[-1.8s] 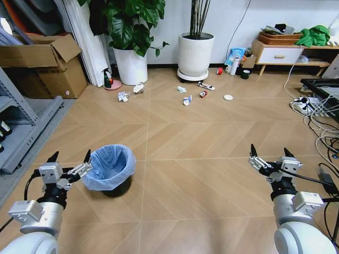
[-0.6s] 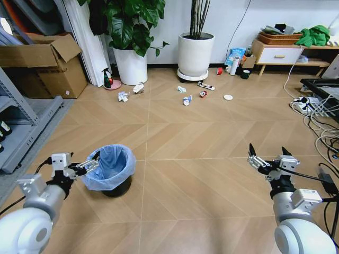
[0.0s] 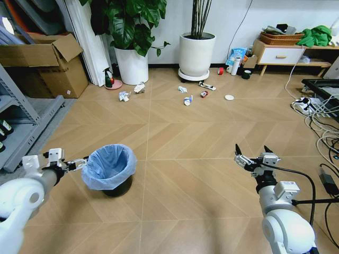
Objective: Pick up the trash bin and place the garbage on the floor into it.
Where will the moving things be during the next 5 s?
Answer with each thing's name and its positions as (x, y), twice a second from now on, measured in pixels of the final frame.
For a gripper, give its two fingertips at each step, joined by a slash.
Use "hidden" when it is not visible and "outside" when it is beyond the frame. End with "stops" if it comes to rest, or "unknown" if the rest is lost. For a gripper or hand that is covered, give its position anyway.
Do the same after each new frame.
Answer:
trash bin with blue liner: (109, 170) (109, 170) (109, 170) (109, 170) (109, 165) (108, 152) (107, 139) (107, 139) (110, 158) (113, 174) (114, 174)
crushed blue and white paper cup: (187, 101) (187, 101) (187, 101) (187, 101) (187, 101) (187, 101) (187, 101) (187, 101) (187, 101) (188, 102) (193, 106)
robot's left gripper: (65, 162)/(87, 159) (82, 158)/(101, 156) (86, 156)/(103, 155) (80, 163)/(97, 162) (85, 165)/(95, 164) (92, 164)/(92, 164) (86, 155)/(87, 155) (77, 146)/(77, 146) (84, 167)/(84, 167) (88, 171)/(88, 171) (88, 171)/(88, 171)
robot's right gripper: (264, 146)/(239, 145) (263, 147)/(239, 146) (265, 149)/(241, 147) (265, 149)/(241, 147) (265, 149)/(241, 147) (265, 148)/(241, 146) (266, 146)/(242, 144) (276, 145)/(249, 142) (275, 145)/(248, 143) stops

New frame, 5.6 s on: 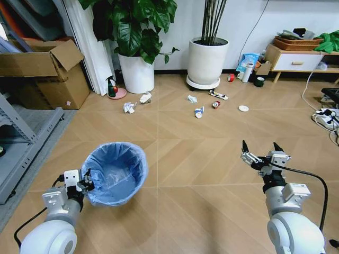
crumpled white paper: (129, 107) (134, 113) (138, 120) (145, 128) (151, 139) (159, 154) (166, 168) (170, 178) stops
crumpled white and brown paper: (146, 98) (150, 103) (156, 108) (163, 115) (170, 124) (178, 136) (186, 148) (191, 156) stops
crushed blue and white paper cup: (199, 112) (207, 119) (215, 126) (226, 135) (233, 140) hidden hidden (279, 188) stops
robot's right gripper: (272, 143)/(245, 142) (271, 143)/(244, 142) (270, 142)/(243, 141) (269, 143)/(243, 141) (268, 143)/(242, 142) (268, 143)/(242, 142) (267, 143)/(242, 142) (261, 145)/(236, 144) (209, 152)/(192, 153) (177, 170)/(163, 175) (177, 170)/(163, 175)

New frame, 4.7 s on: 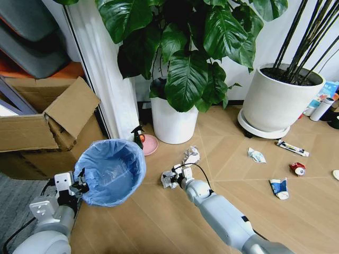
trash bin with blue liner: (110, 173) (110, 173) (111, 173) (111, 173) (114, 175) (117, 178) (115, 177) (114, 175) stops
crumpled white paper: (170, 179) (170, 178) (169, 178) (171, 166) (154, 133) (116, 126) (104, 155) (116, 171) (123, 180) stops
crushed blue and white paper cup: (279, 188) (279, 188) (279, 188) (279, 188) (279, 188) (279, 188) (279, 188) (279, 188) (279, 188) (280, 189) (284, 196)
robot's left gripper: (83, 171)/(83, 171) (84, 171)/(84, 171) (84, 172)/(84, 172) (84, 171)/(84, 170) (88, 173)/(88, 173) (93, 172)/(94, 172) (93, 171)/(93, 171) (93, 171)/(93, 171) (88, 167)/(88, 167) stops
robot's right gripper: (177, 169)/(163, 175) (176, 171)/(163, 177) (170, 175)/(165, 178) (170, 169)/(170, 169) (163, 127)/(163, 127) (110, 130)/(110, 130) (105, 157)/(101, 159) (112, 152)/(96, 159) (176, 126)/(158, 131) (216, 145)/(198, 149) (212, 154)/(195, 157)

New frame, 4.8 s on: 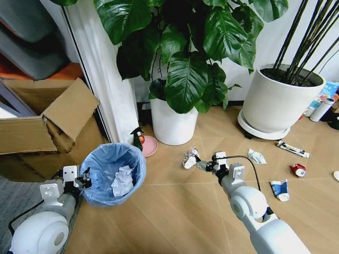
trash bin with blue liner: (113, 175) (113, 174) (113, 173) (112, 173) (111, 173) (111, 173) (111, 173) (111, 173) (112, 176) (118, 175) (120, 174)
crumpled white paper: (122, 181) (122, 180) (122, 179) (122, 178) (121, 179) (120, 179) (120, 179) (121, 180) (122, 182) (129, 182) (130, 181)
crumpled white and brown paper: (191, 158) (193, 169) (194, 177) (194, 177) (194, 177) (193, 178) (191, 173) (189, 167) (176, 148) (146, 144) (137, 157)
crushed blue and white paper cup: (280, 190) (290, 205) (295, 215) stops
robot's left gripper: (88, 169)/(88, 169) (88, 169)/(88, 169) (88, 168)/(88, 168) (86, 167)/(86, 167) (86, 168)/(86, 168) (85, 168)/(85, 168) (86, 167)/(86, 167) (86, 169)/(86, 169) (85, 171)/(86, 171) (96, 169)/(96, 169) (98, 168)/(98, 168)
robot's right gripper: (215, 152)/(197, 155) (209, 157)/(192, 160) (206, 162)/(189, 165) (205, 171)/(190, 173) (205, 173)/(190, 175) (198, 171)/(190, 172) (197, 173)/(196, 173) (192, 159)/(191, 159) (178, 128)/(177, 128) (146, 129)/(145, 130) (124, 132)/(123, 132)

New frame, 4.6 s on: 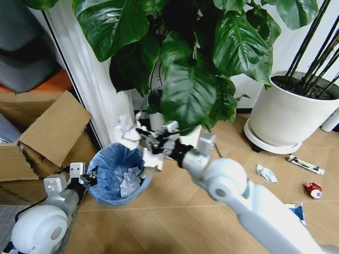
crumpled white paper: (131, 182) (130, 180) (129, 179) (123, 179) (120, 178) (121, 178) (122, 179) (124, 180) stops
crumpled white and brown paper: (139, 144) (136, 160) (133, 177) (129, 181) (127, 181) (128, 181) (129, 182) (131, 183) stops
crushed blue and white paper cup: (295, 215) (295, 215) (295, 215) (295, 215) (295, 215) (295, 215) hidden (253, 217) (234, 218) (216, 218) (217, 215)
robot's right gripper: (140, 129)/(139, 130) (123, 134)/(122, 135) (127, 135)/(116, 141) (159, 130)/(139, 139) (201, 149)/(182, 155) (226, 156)/(207, 159) (228, 155)/(209, 158) (231, 156)/(212, 159) (233, 157)/(214, 160) (235, 159)/(216, 161) (239, 162)/(219, 164)

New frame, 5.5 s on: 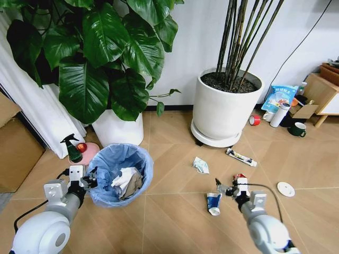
trash bin with blue liner: (120, 175) (120, 176) (120, 177) (120, 176) (119, 175) (119, 175) (123, 175) (129, 174) (135, 173) (133, 175) (131, 176)
crumpled white paper: (124, 182) (124, 183) (124, 183) (124, 182) (124, 182) (123, 182) (127, 181) (133, 180) (139, 179) (137, 180) (136, 182)
crumpled white and brown paper: (131, 185) (131, 187) (131, 187) (131, 186) (130, 185) (130, 185) (134, 185) (139, 184) (145, 183) (143, 185) (141, 187)
crushed blue and white paper cup: (214, 204) (214, 204) (214, 205) (214, 207) (214, 207) (213, 207) (195, 191) (166, 166) (137, 142) (133, 156) (128, 170)
robot's left gripper: (96, 169)/(96, 169) (96, 169)/(96, 169) (95, 170)/(96, 170) (96, 170)/(96, 170) (95, 169)/(95, 169) (95, 169)/(95, 169) (95, 169)/(95, 169) (103, 171)/(103, 171) (114, 164)/(114, 164) (112, 163)/(112, 163) (106, 166)/(106, 166)
robot's right gripper: (235, 177)/(217, 177) (223, 193)/(207, 191) (221, 195)/(205, 192) (228, 198)/(211, 195) (219, 200)/(206, 197) (216, 201)/(211, 200) (220, 181)/(220, 181) (191, 124)/(191, 124) (140, 133)/(140, 133) (141, 143)/(131, 148) (197, 132)/(179, 136)

